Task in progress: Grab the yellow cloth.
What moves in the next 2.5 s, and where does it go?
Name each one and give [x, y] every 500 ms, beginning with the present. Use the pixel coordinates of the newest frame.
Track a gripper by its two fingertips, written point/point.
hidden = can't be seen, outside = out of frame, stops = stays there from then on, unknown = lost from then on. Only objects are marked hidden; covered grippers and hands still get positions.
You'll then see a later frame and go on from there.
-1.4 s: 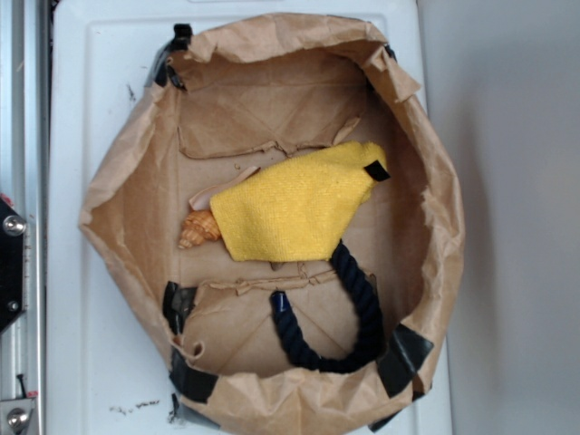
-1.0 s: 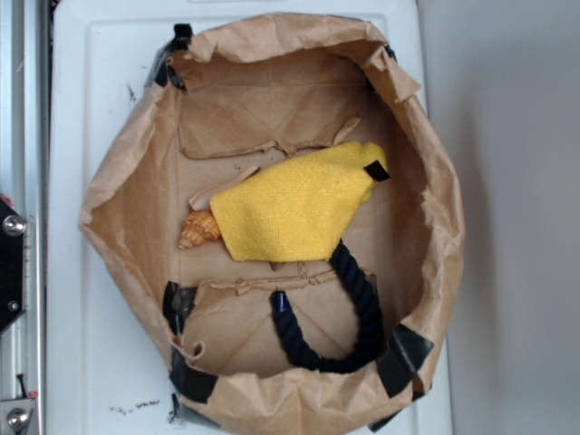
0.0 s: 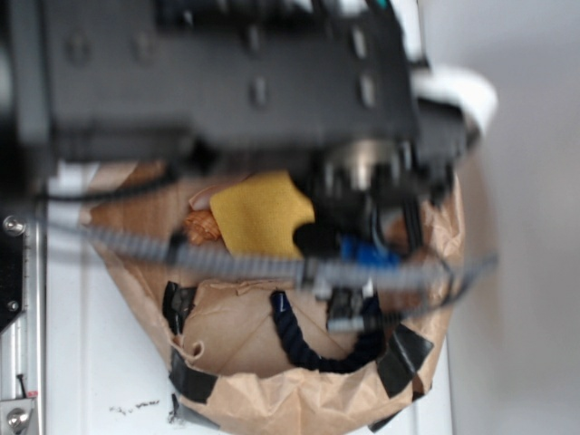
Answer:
black robot gripper: [321, 286]/[368, 286] [302, 255]/[350, 254] [283, 223]/[332, 221] [280, 220]/[327, 218] [288, 235]/[331, 234] [296, 251]/[335, 250]

